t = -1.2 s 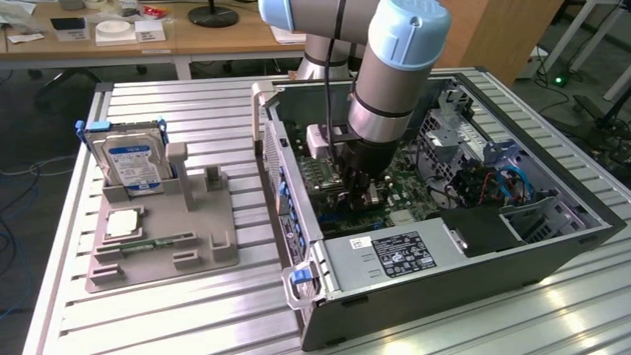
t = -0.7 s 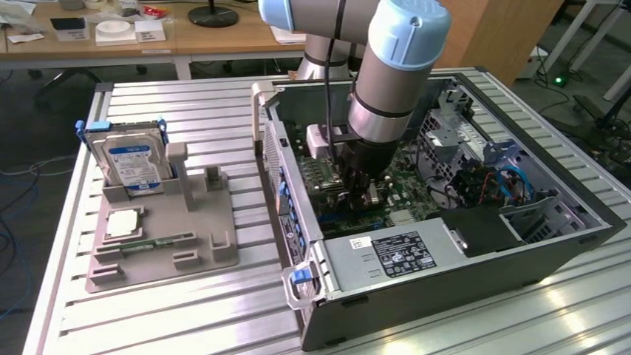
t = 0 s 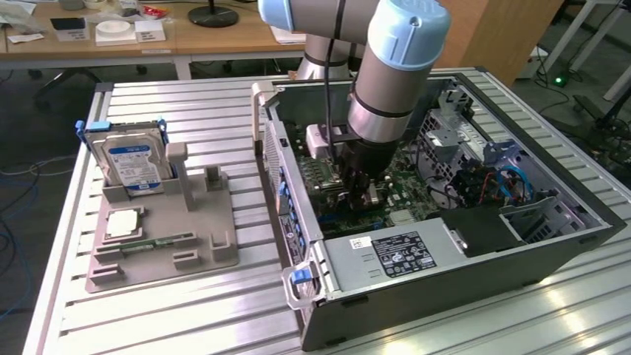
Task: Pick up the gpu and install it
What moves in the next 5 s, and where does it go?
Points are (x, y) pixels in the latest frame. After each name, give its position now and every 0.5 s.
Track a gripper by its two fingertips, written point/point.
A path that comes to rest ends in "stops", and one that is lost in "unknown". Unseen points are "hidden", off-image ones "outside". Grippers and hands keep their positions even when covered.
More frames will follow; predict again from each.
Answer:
small dark graphics card: (354, 223) (354, 223) (354, 223) (354, 223) (354, 222) (354, 220) (355, 218) (355, 215) (356, 210) (357, 203) (358, 201)
gripper: (345, 203)/(348, 212) (344, 204)/(347, 213) (344, 204)/(347, 213) (344, 204)/(347, 213) (344, 204)/(347, 213) (344, 204)/(347, 213) (343, 204)/(347, 213) (345, 197)/(349, 209) (347, 188)/(352, 201) (348, 185)/(353, 197) (349, 182)/(354, 195)

